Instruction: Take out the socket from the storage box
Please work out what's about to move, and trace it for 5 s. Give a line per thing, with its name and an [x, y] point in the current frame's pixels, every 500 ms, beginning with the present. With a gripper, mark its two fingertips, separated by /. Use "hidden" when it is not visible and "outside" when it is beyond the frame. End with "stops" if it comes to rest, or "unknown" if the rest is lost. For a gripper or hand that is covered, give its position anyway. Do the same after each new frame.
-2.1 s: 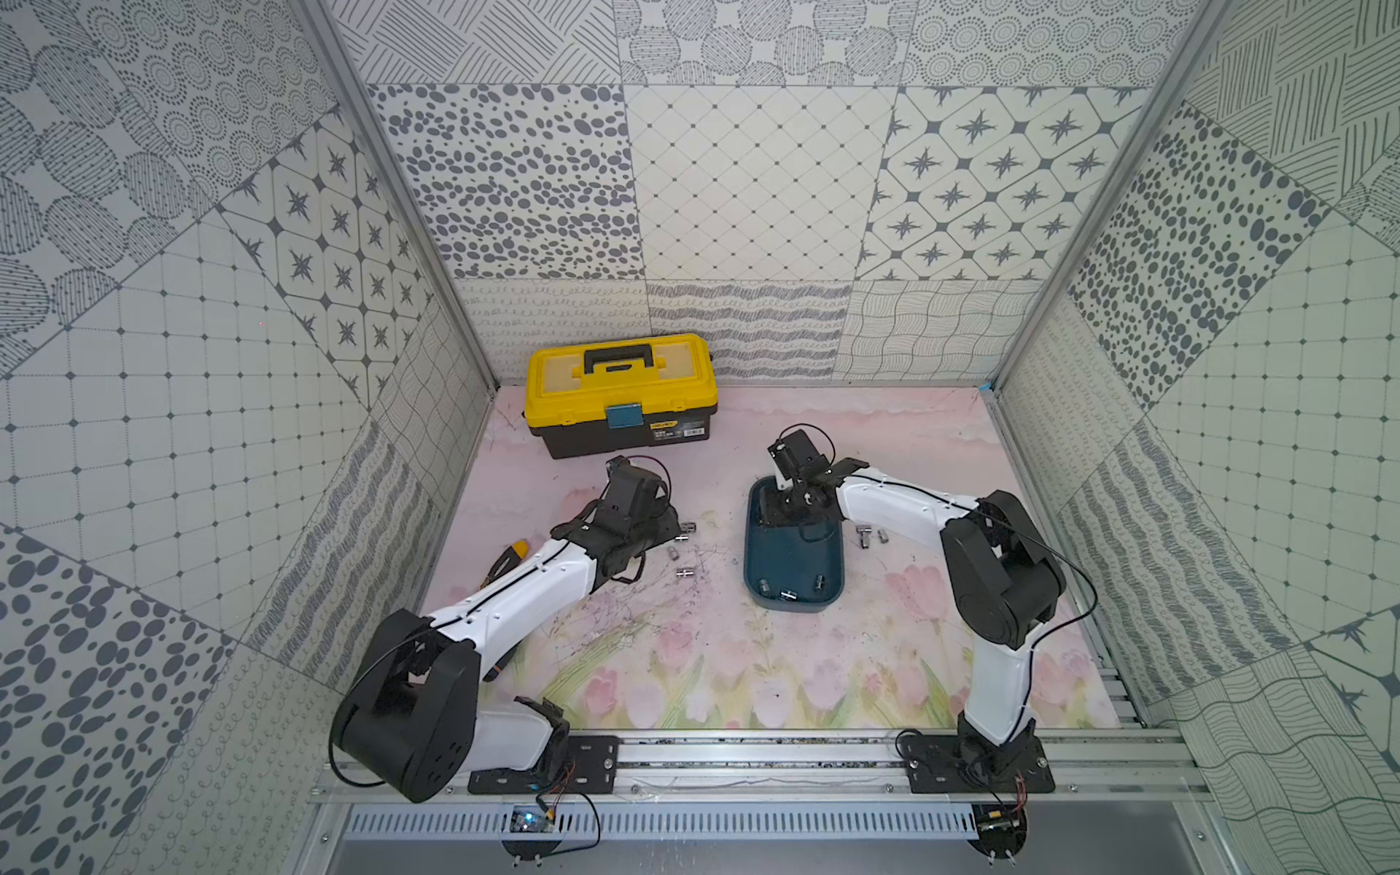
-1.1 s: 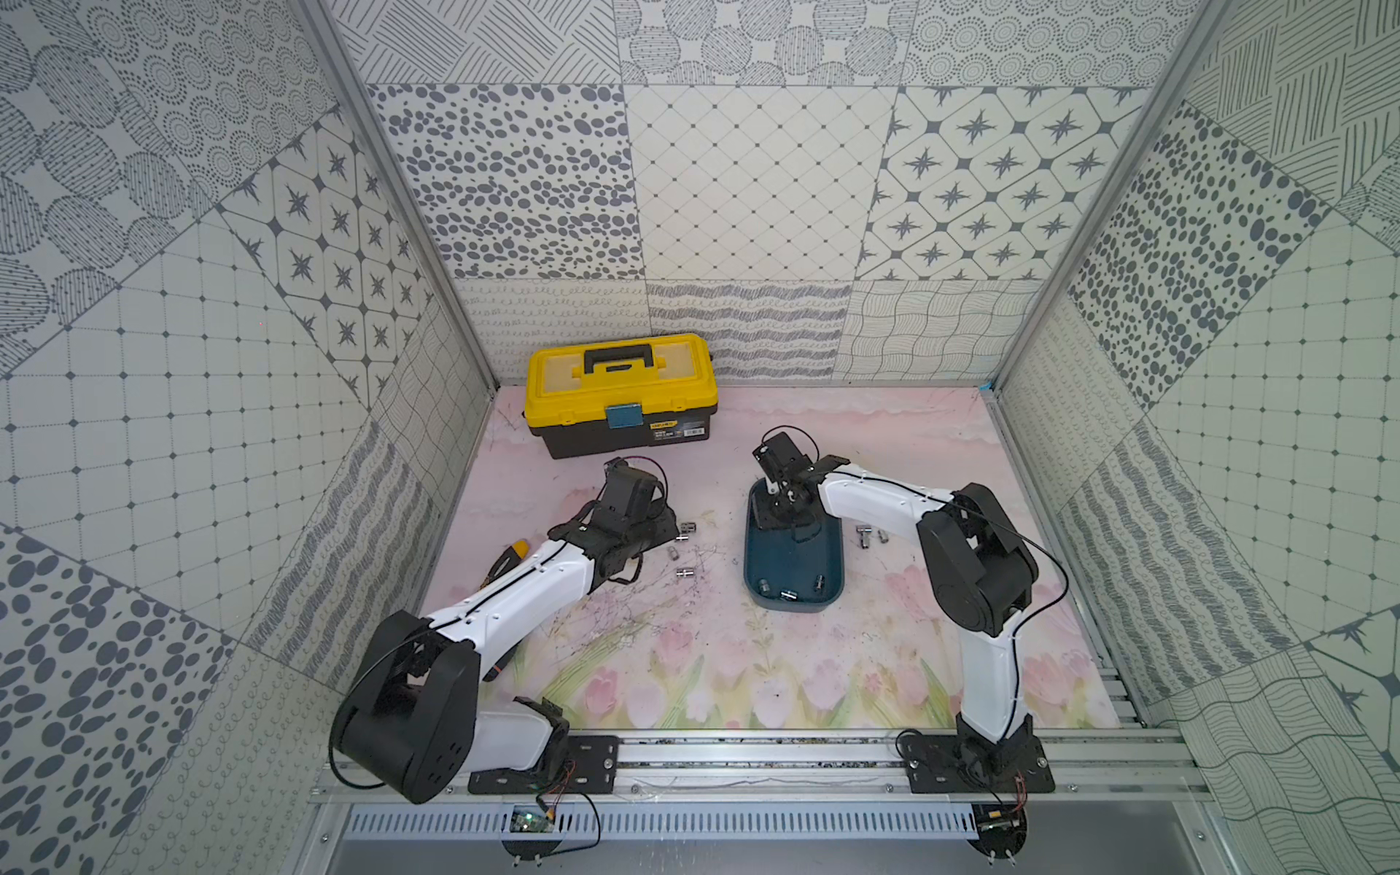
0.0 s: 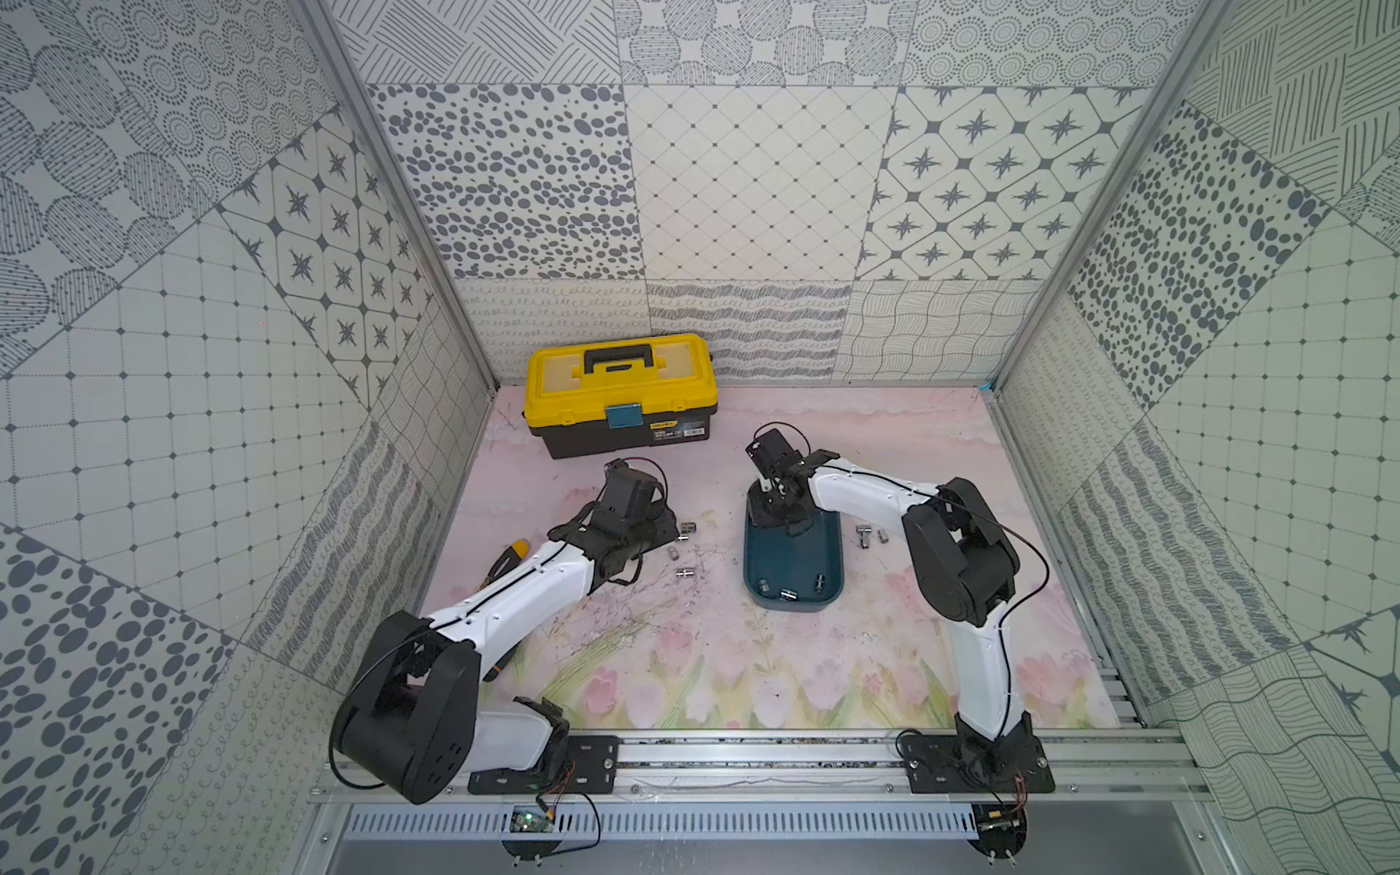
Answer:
robot's left gripper: [647, 528]/[673, 517] [647, 525]/[672, 514] [647, 525]/[672, 513] [647, 525]/[673, 514] [648, 527]/[674, 515] [650, 527]/[675, 516] [651, 528]/[677, 517] [651, 528]/[677, 517] [651, 528]/[678, 516] [667, 517]/[694, 507] [736, 532]/[764, 528]
robot's right gripper: [756, 518]/[772, 516] [759, 517]/[768, 516] [792, 495]/[802, 495] [853, 520]/[862, 521] [860, 553]/[870, 554] [867, 558]/[877, 559] [868, 558]/[879, 559] [865, 556]/[884, 557] [867, 554]/[888, 555] [871, 549]/[894, 551] [853, 536]/[874, 540]

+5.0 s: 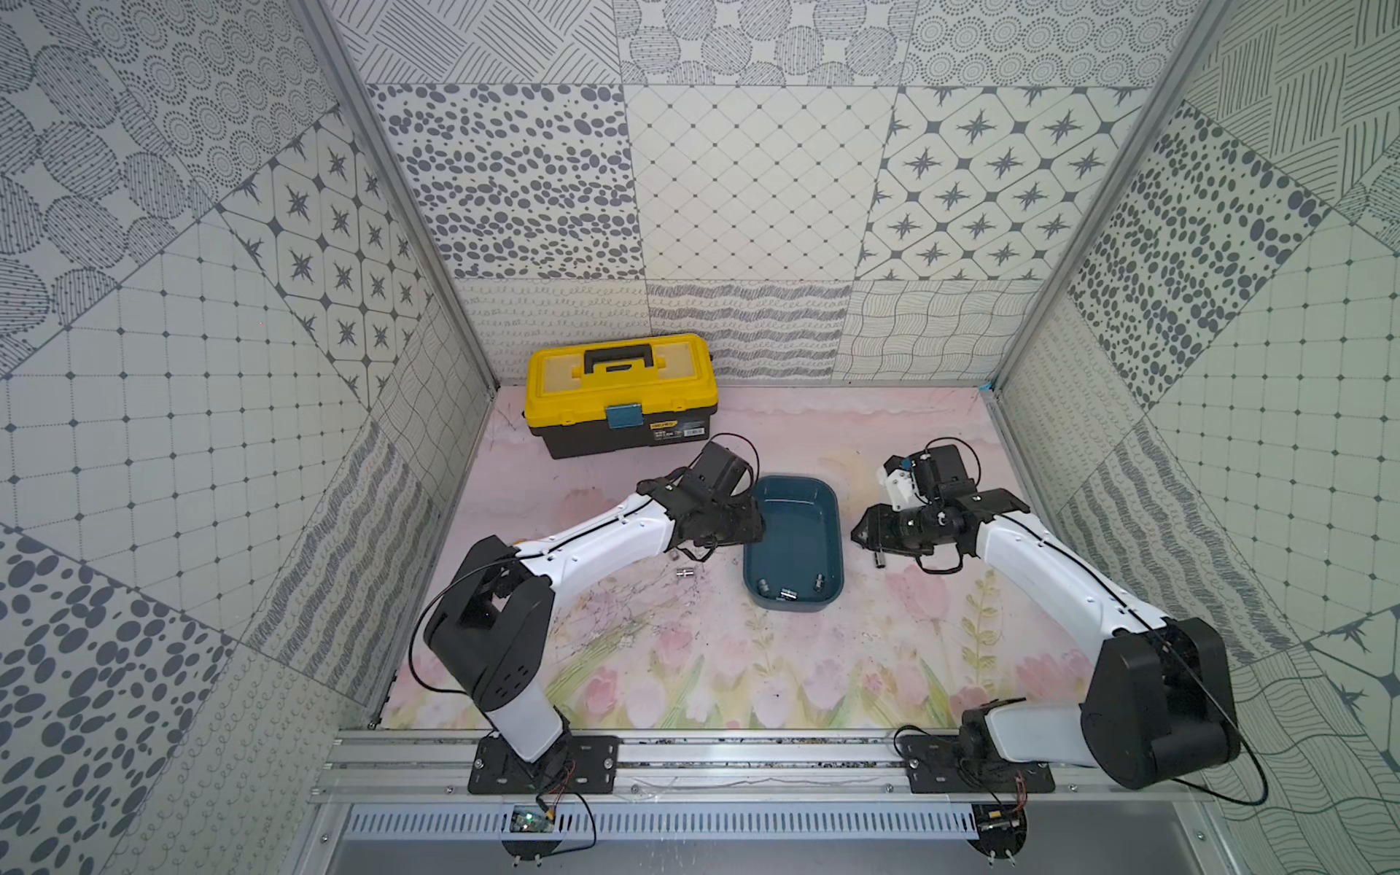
teal storage box: [792, 542] [785, 542] [783, 542] [783, 542] [782, 549] [781, 556] [782, 561] stops
small silver socket: [792, 595] [785, 595] [785, 595] [785, 595] [788, 572] [790, 550] [790, 533] [785, 527] [788, 538] [788, 550] [786, 565]
small silver socket: [820, 582] [809, 580] [806, 580] [805, 580] [802, 564] [800, 548] [797, 534] [794, 525] [794, 527] hidden hidden
small silver socket: [763, 586] [746, 584] [751, 585] [757, 586] hidden hidden hidden hidden hidden hidden [750, 529]
small silver socket: [783, 593] [779, 593] [779, 593] [779, 593] hidden hidden hidden hidden hidden hidden [755, 525]
robot's left gripper: [736, 531]/[764, 528] [751, 557]/[774, 556] [735, 543]/[766, 542] [728, 555]/[749, 554] [737, 559]/[742, 559] [738, 567]/[742, 567] [730, 577]/[734, 576] [734, 580]/[738, 579] [723, 583]/[737, 581] [725, 558]/[748, 556] [715, 555]/[740, 551]
robot's right gripper: [853, 536]/[874, 540] [850, 537]/[869, 541] [848, 537]/[868, 541] [848, 537]/[868, 541] [848, 537]/[868, 541] [848, 537]/[867, 541] [848, 538]/[867, 542] [847, 534]/[866, 539] [821, 530]/[840, 532] [782, 535]/[802, 531] [780, 558]/[797, 543]

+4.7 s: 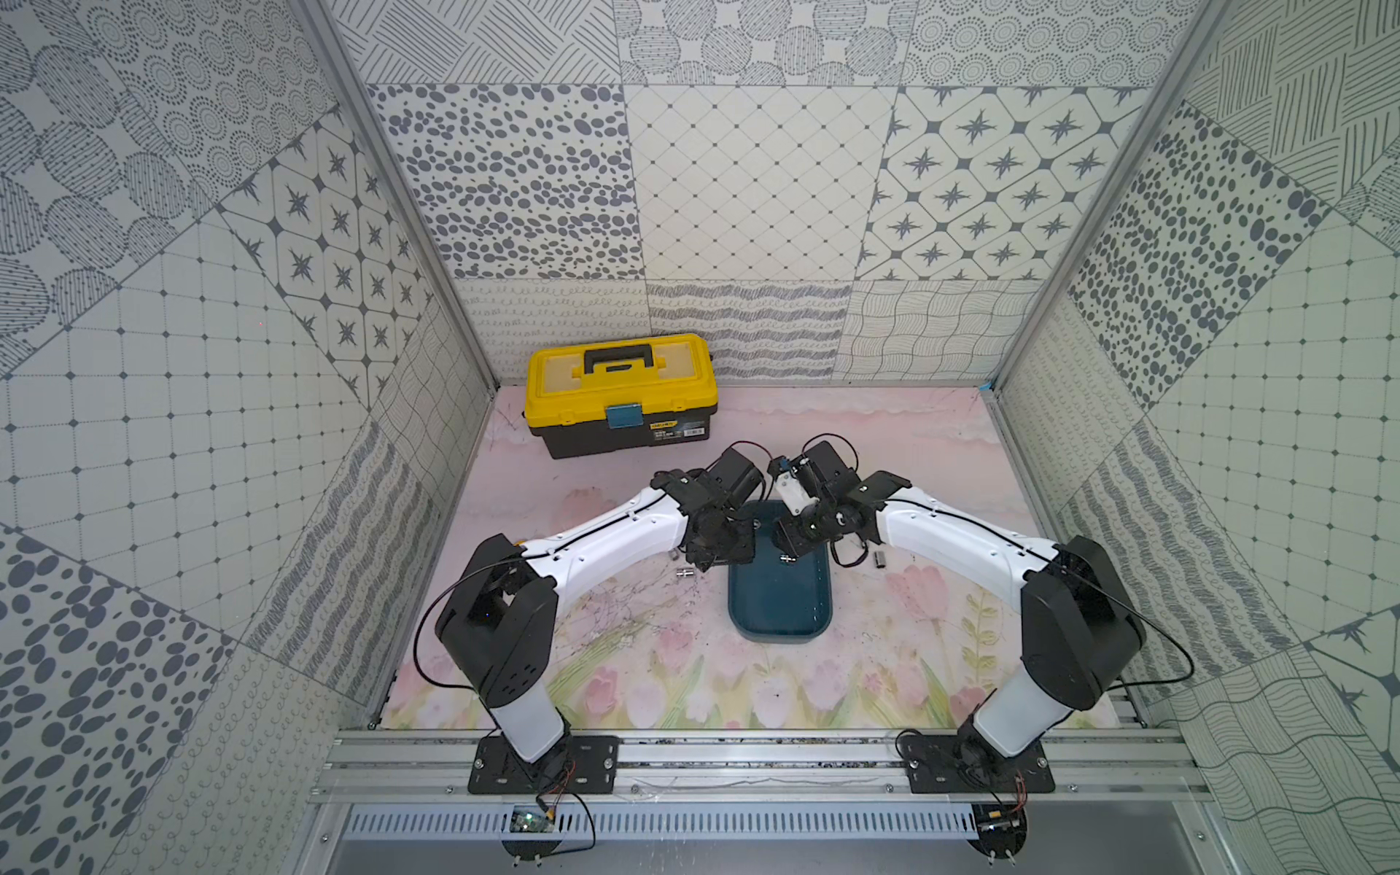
small silver socket: [787, 556] [785, 571] hidden hidden hidden hidden hidden hidden hidden [860, 558] [860, 558]
robot's left gripper: [725, 557]/[749, 555] [710, 550]/[734, 546] [699, 549]/[723, 543] [698, 550]/[721, 543] [698, 548]/[722, 540] [700, 548]/[724, 541] [700, 549]/[724, 541] [700, 550]/[724, 542] [700, 551]/[724, 542] [715, 529]/[741, 522] [771, 521]/[798, 520]
robot's right gripper: [775, 541]/[794, 531] [782, 565]/[797, 548] [778, 592]/[789, 574] [783, 591]/[788, 582] [785, 586]/[789, 580] [817, 524]/[822, 519] [841, 556]/[847, 553] [850, 560]/[857, 557] [849, 559]/[863, 553] [853, 532]/[872, 525] [853, 531]/[875, 526]

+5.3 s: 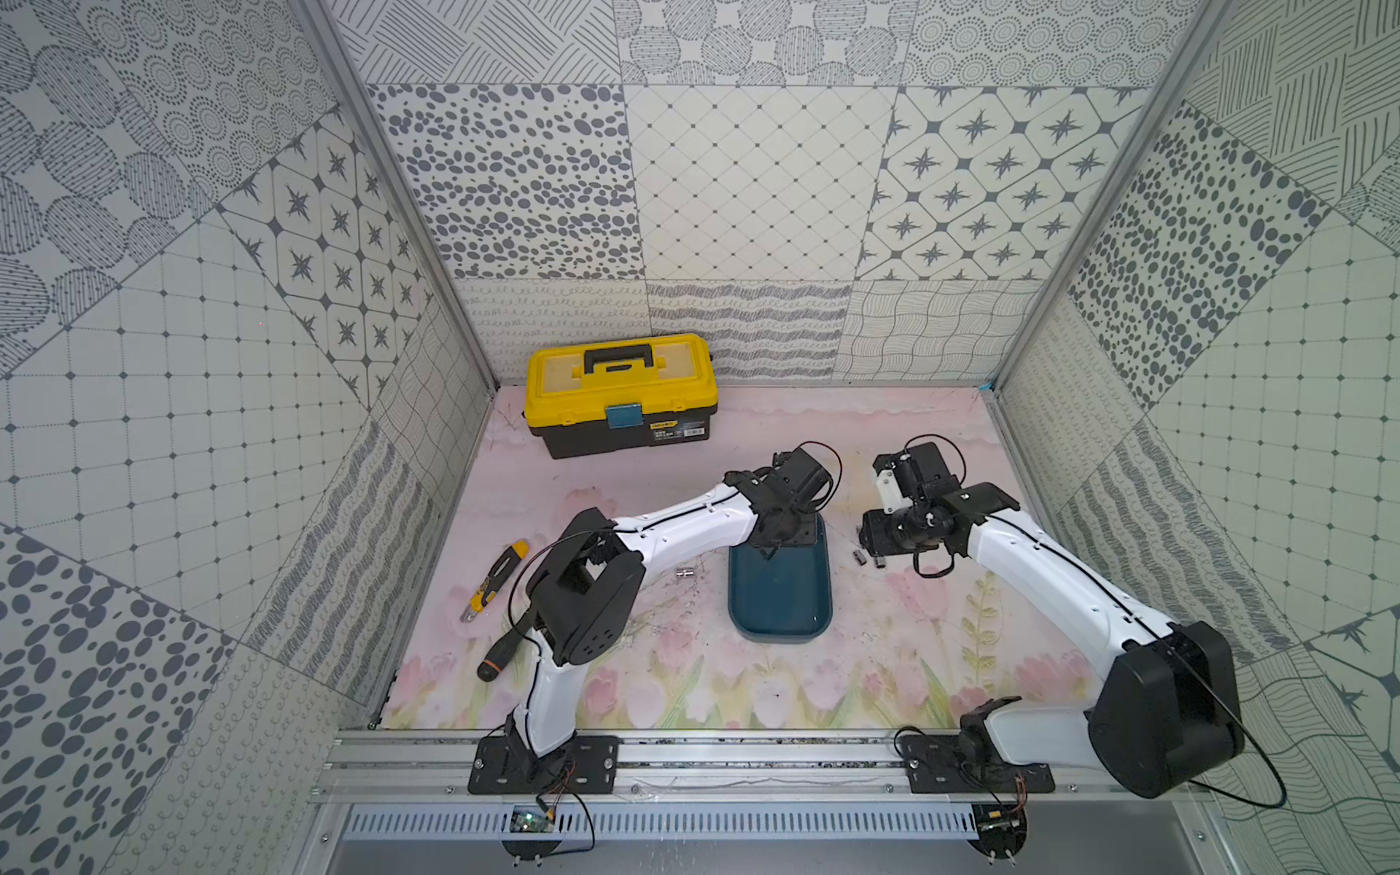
robot's left gripper: [784, 532]/[809, 532] [781, 536]/[805, 534] [782, 533]/[805, 531] [784, 530]/[801, 528] [785, 531]/[795, 530] [776, 525]/[786, 524] [706, 522]/[717, 519] [682, 555]/[692, 552] [684, 560]/[693, 557] [682, 556]/[703, 550] [660, 573]/[688, 565]

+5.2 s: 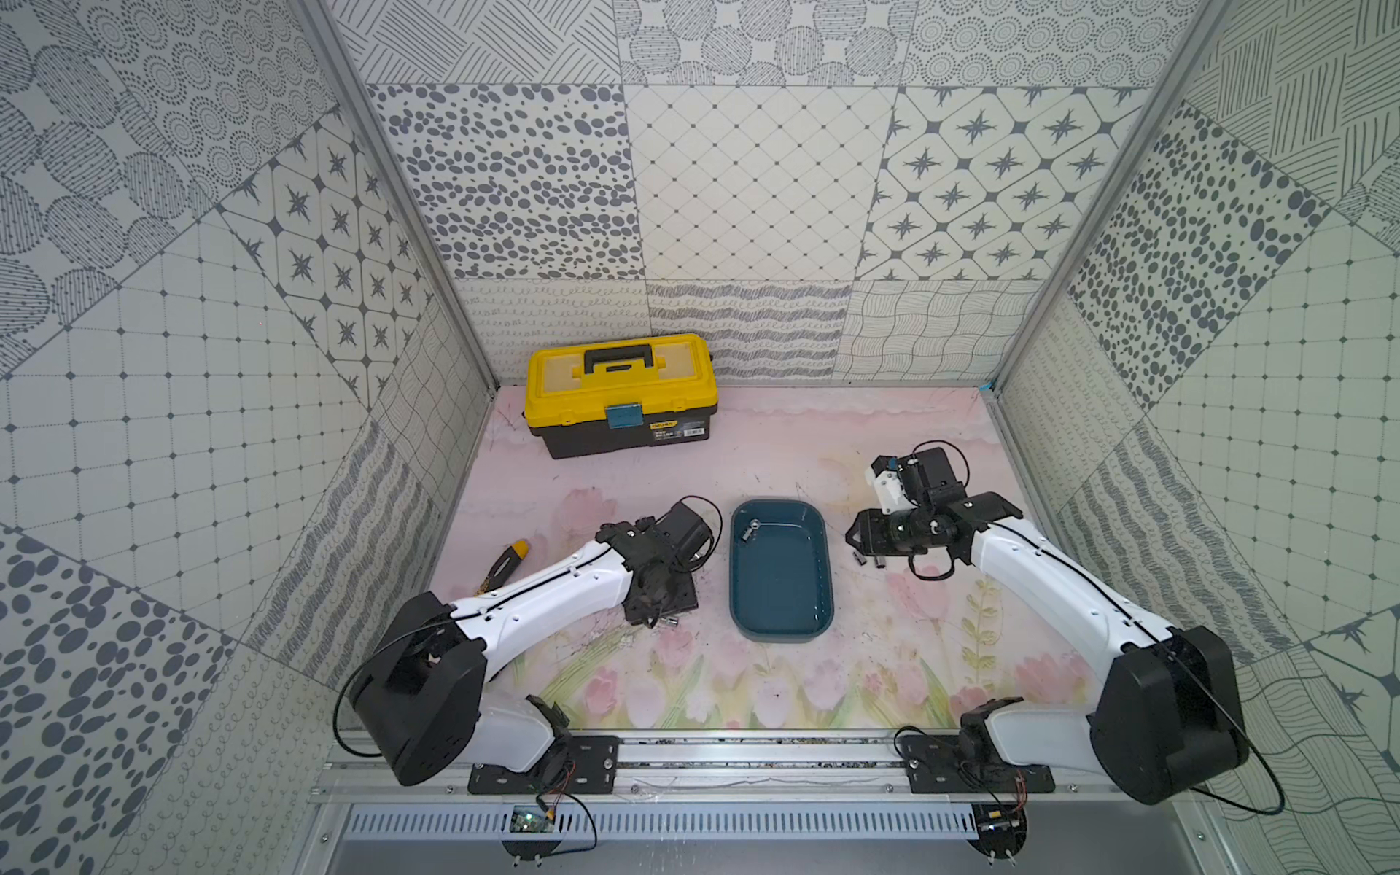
small silver socket: [672, 621] hidden hidden hidden hidden [693, 652] [709, 658] hidden hidden hidden hidden
robot's left gripper: [651, 609]/[684, 599] [648, 666]/[685, 653] [659, 663]/[693, 650] [666, 657]/[696, 646] [670, 645]/[704, 633] [668, 609]/[702, 597] [677, 634]/[715, 631] [706, 665]/[738, 673] [719, 660]/[730, 664] [691, 623]/[702, 624] [690, 592]/[708, 592]
robot's right gripper: [848, 538]/[867, 538] [847, 538]/[867, 539] [847, 538]/[867, 539] [847, 538]/[867, 539] [833, 534]/[853, 534] [777, 538]/[797, 536] [769, 535]/[787, 534] stops

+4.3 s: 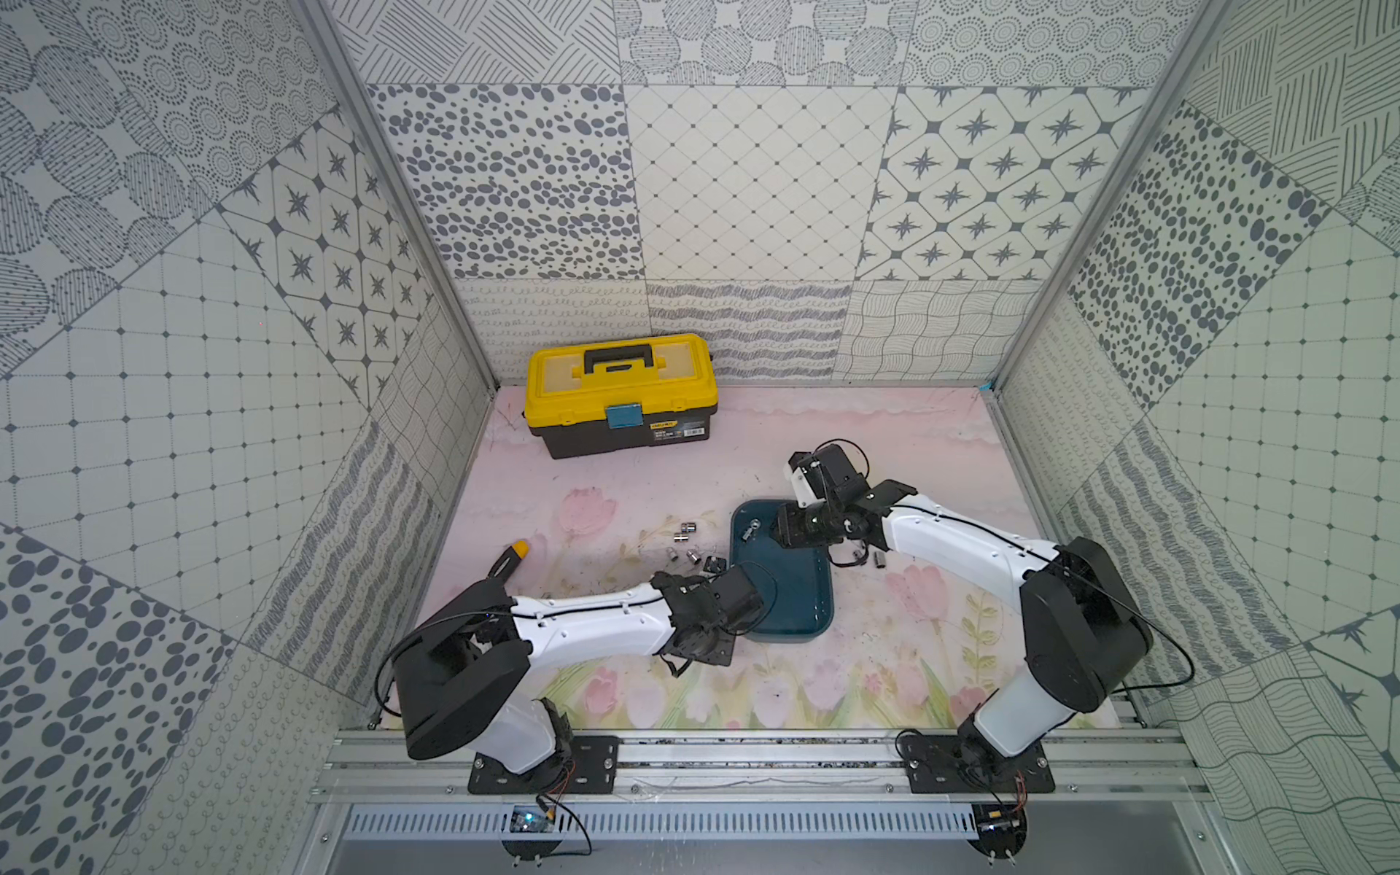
small silver socket: [750, 529] [750, 529] [750, 529] hidden hidden hidden hidden hidden hidden hidden [840, 556]
small silver socket: [755, 525] [755, 525] [755, 525] hidden hidden hidden hidden [761, 551] [766, 556] [775, 565] [780, 568]
robot's left gripper: [704, 642]/[715, 644] [692, 602]/[703, 603] [684, 581]/[713, 579] [681, 564]/[711, 560] stops
robot's right gripper: [769, 533]/[788, 532] [764, 531]/[783, 530] [755, 529]/[778, 528] [747, 527]/[771, 525] [747, 528]/[771, 525] [747, 524]/[765, 523] [751, 523]/[759, 522] [766, 527]/[775, 526] [833, 519]/[843, 520] [835, 556]/[844, 556] [834, 553]/[844, 553]

